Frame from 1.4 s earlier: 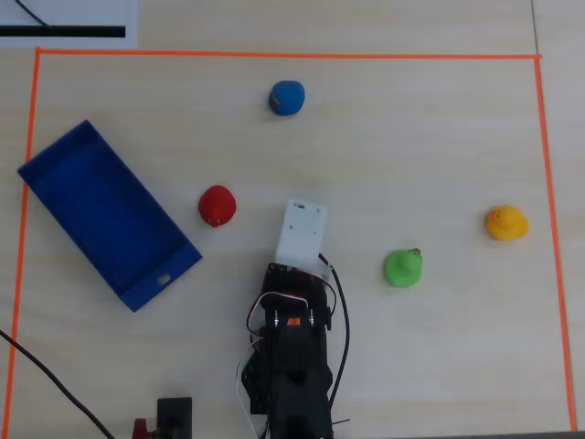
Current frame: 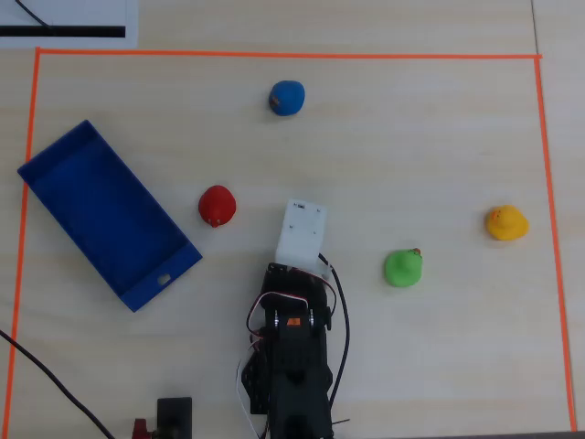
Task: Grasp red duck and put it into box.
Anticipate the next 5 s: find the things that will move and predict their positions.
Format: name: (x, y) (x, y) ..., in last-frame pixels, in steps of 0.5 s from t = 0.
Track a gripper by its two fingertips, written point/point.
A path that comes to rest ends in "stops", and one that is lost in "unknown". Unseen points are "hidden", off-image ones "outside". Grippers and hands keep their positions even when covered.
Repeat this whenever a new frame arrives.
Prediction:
red duck: (217, 206) (217, 206) (217, 206) (217, 206) (217, 206) (217, 206) (217, 206) (205, 197) (126, 186) (90, 175) (93, 173)
gripper: (290, 271)/(290, 271) (290, 271)/(290, 271) (290, 271)/(290, 271) (296, 255)/(272, 249) (266, 219)/(228, 204) (233, 216)/(195, 202) (233, 219)/(197, 205) (225, 210)/(218, 207) (113, 218)/(105, 216) (104, 193)/(60, 182) (269, 245)/(269, 245)

